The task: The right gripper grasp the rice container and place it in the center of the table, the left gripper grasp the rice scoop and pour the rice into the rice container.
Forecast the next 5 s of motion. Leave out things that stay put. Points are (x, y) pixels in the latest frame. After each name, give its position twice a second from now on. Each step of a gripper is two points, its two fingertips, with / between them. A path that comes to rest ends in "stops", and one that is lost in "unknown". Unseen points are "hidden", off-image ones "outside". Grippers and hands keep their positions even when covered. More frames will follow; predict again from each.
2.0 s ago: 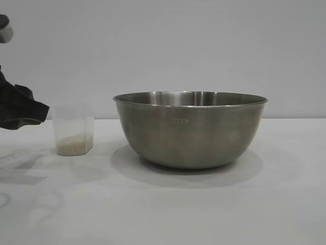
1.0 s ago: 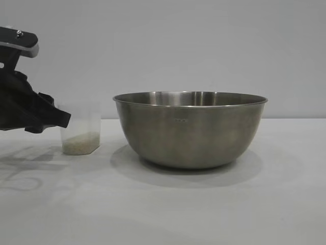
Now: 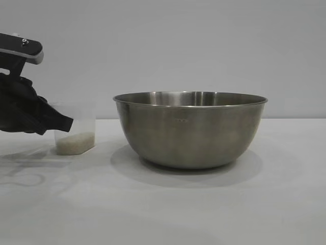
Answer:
clear plastic measuring cup: (74, 128) (76, 109) (84, 87) (111, 52) (143, 29) (164, 35) (172, 38) (172, 44) (169, 45) (164, 29) (142, 8)
white rice: (75, 144) (77, 126) (84, 103) (111, 68) (141, 46) (162, 53) (168, 54) (170, 64) (170, 75) hidden hidden
left gripper: (55, 112)/(50, 109) (58, 92)/(52, 88) (66, 69)/(62, 64) (95, 37)/(93, 32) (128, 9)/(127, 5) (158, 3)/(155, 6) (175, 2)/(169, 8) (185, 6)/(176, 12) (189, 6)/(179, 11) (183, 0)/(172, 1) (146, 0)/(140, 0)

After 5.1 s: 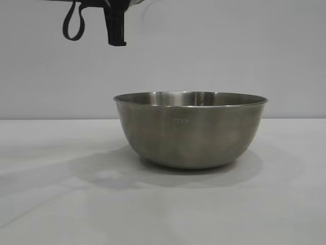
clear plastic measuring cup: (139, 5) (119, 17) (93, 36) (72, 69) (65, 97) (67, 123) (69, 130) (72, 129) stops
left gripper: (141, 0)/(134, 0) (110, 0)/(105, 0) (77, 18)/(71, 13) (53, 49)/(48, 45) (47, 79)/(41, 75) (48, 105)/(42, 100) (51, 115)/(42, 106) (53, 116)/(39, 103) (42, 109)/(26, 92) (19, 102)/(15, 87) (26, 72)/(6, 42)

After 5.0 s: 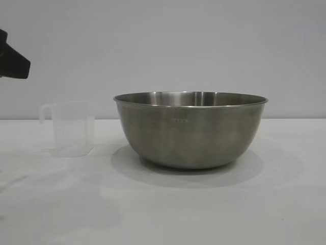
left gripper: (27, 69)/(5, 38) (11, 97)/(0, 77) (7, 105)/(0, 85) (12, 84)/(0, 64) outside outside outside outside outside outside outside

